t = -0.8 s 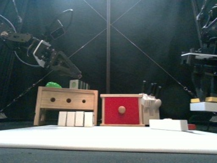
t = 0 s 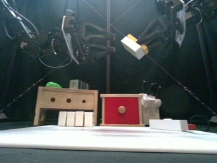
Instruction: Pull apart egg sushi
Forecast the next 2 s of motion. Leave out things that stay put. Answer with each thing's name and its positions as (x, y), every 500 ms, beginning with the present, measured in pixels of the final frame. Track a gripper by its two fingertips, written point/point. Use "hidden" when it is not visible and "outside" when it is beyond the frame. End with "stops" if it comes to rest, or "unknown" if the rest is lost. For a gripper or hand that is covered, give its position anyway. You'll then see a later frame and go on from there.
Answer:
toy egg sushi: (135, 47) (132, 45) (131, 46) (131, 48) (131, 52)
robot's left gripper: (109, 46)/(107, 33) (116, 47)/(111, 34) (121, 47)/(116, 34) (121, 48)/(118, 37) (118, 52)/(114, 41)

